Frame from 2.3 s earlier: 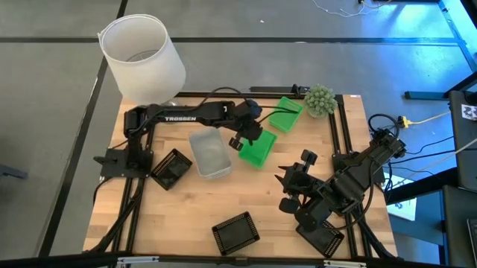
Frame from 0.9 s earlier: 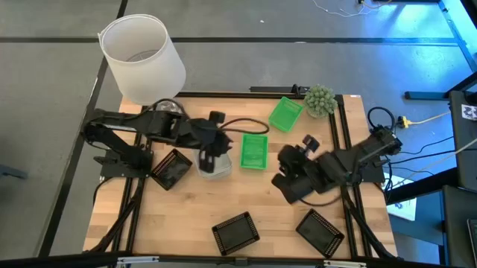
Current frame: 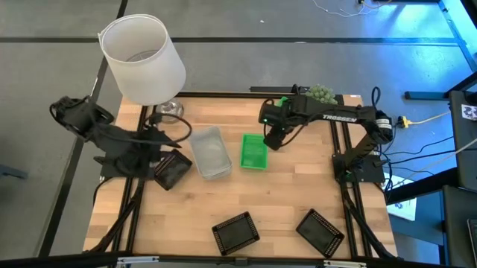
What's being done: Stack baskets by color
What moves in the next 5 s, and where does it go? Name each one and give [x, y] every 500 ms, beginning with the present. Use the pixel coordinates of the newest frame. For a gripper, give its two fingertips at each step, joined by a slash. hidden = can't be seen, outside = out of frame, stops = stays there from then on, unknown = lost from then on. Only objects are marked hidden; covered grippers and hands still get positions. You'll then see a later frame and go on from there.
green plastic basket: [285, 114] [285, 114] [285, 114] [285, 114] [285, 114] [282, 113] [266, 128] [252, 141] [252, 141] [253, 144] [253, 148]
robot's left gripper: [183, 149]/[183, 153] [175, 143]/[175, 147] [175, 143]/[175, 147] [175, 142]/[175, 147] [175, 142]/[175, 147] [174, 142]/[174, 147] [175, 141]/[174, 145] [175, 131]/[175, 135] stops
robot's right gripper: [276, 134]/[279, 129] [276, 127]/[280, 123] [276, 125]/[280, 121] [280, 127]/[283, 124] [281, 129]/[283, 126] [279, 126]/[280, 125] [265, 130]/[265, 130] [258, 165]/[258, 165] [256, 162]/[256, 161] stops

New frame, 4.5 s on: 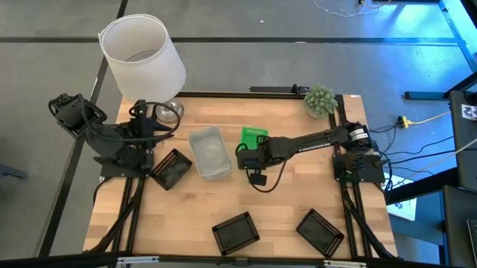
robot's left gripper: [175, 131]/[176, 135] [175, 131]/[176, 135] [173, 131]/[174, 135] [170, 144]/[170, 148] [166, 161]/[167, 164] [169, 170]/[171, 172] [173, 174]/[175, 176] [176, 175]/[178, 177] stops
robot's right gripper: [255, 161]/[255, 161] [254, 164]/[255, 161] [245, 166]/[245, 162] [237, 175]/[237, 171] [236, 191]/[236, 186] [232, 206]/[231, 200] [233, 214]/[231, 209] [232, 216]/[231, 211] [232, 215]/[230, 210] [230, 211]/[229, 205] [229, 206]/[227, 201]

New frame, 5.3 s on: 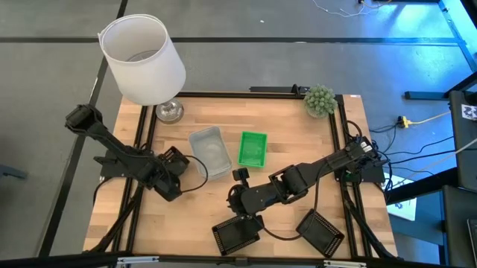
black plastic basket: [169, 166] [174, 168] [189, 181] [209, 214] [231, 225] [233, 226] [234, 226] [235, 226] [232, 225] [222, 216] [212, 207]
black plastic basket: [236, 233] [236, 233] [236, 233] [236, 233] [236, 233] [237, 232] [238, 232] [238, 232] [236, 230] [226, 221] [216, 211]
robot's left gripper: [177, 176]/[178, 179] [181, 179]/[181, 179] [195, 195]/[195, 195] [213, 231]/[213, 231] [236, 242]/[236, 242] [234, 236]/[234, 236] [236, 235]/[236, 235] [240, 245]/[240, 245] [237, 241]/[237, 241] [229, 231]/[229, 231] [218, 220]/[218, 220]
robot's right gripper: [229, 206]/[227, 201] [232, 211]/[230, 206] [258, 202]/[257, 197] [266, 201]/[266, 196] stops

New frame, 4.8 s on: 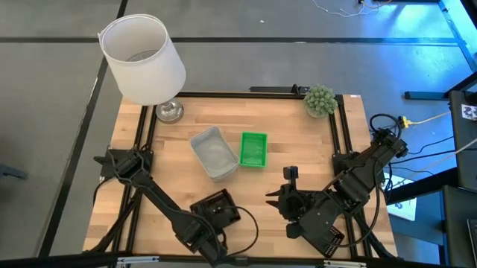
robot's left gripper: [221, 224]/[221, 224] [217, 218]/[217, 218] [213, 220]/[214, 221] [215, 217]/[216, 220] [214, 219]/[215, 222] [214, 220]/[215, 220] [216, 218]/[216, 218] [219, 220]/[219, 222] [221, 217]/[222, 220] [220, 213]/[221, 216] [203, 215]/[204, 219]
robot's right gripper: [267, 202]/[267, 196] [268, 203]/[267, 198] [268, 205]/[267, 199] [269, 208]/[268, 202] [268, 208]/[268, 202] [269, 208]/[268, 202] [269, 208]/[268, 202] [268, 208]/[268, 202] [269, 208]/[268, 202] [269, 209]/[269, 203] [292, 219]/[290, 214]

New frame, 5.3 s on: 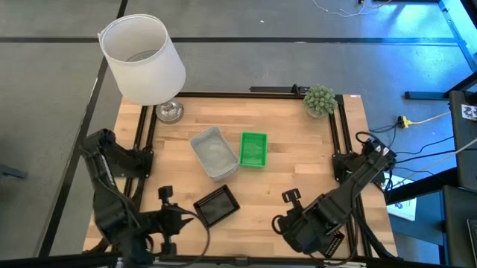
black plastic basket: [320, 233] [320, 233] [320, 236] [320, 240] [321, 240] [321, 239] [314, 238] [289, 236] [249, 222] [220, 218] [214, 218]
robot's left gripper: [194, 215]/[194, 219] [191, 211]/[191, 215] [190, 211]/[190, 215] [190, 212]/[190, 216] [190, 212]/[190, 216] [190, 212]/[190, 216] [190, 212]/[190, 216] [187, 213]/[187, 217] [174, 216]/[174, 220] [171, 211]/[171, 215] [171, 211]/[171, 215]
robot's right gripper: [290, 222]/[290, 221] [296, 219]/[294, 213] [306, 214]/[304, 208] [307, 217]/[303, 211] [308, 224]/[305, 217] [309, 223]/[307, 217] [305, 222]/[304, 218] [283, 212]/[283, 212] [251, 196]/[251, 196] [226, 192]/[226, 192] [216, 195]/[216, 195]

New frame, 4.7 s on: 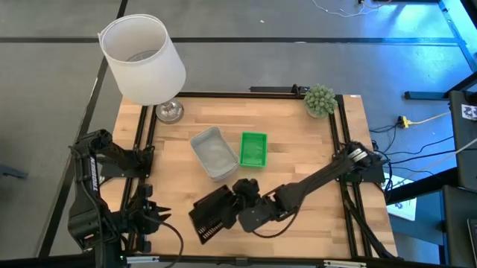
black plastic basket: [217, 206] [218, 209] [219, 211] stops
black plastic basket: [217, 207] [218, 210] [219, 212] stops
black plastic basket: [212, 220] [215, 217] [218, 214] [219, 211] [220, 211] [217, 216] [215, 217] [216, 216] stops
robot's right gripper: [222, 194]/[222, 194] [218, 197]/[218, 197] [231, 194]/[231, 194] [231, 195]/[232, 194] [231, 194]/[231, 193] [225, 198]/[226, 196] [225, 203]/[227, 201] [228, 200]/[230, 198] [202, 217]/[203, 214] [199, 230]/[200, 228] [205, 236]/[205, 234]

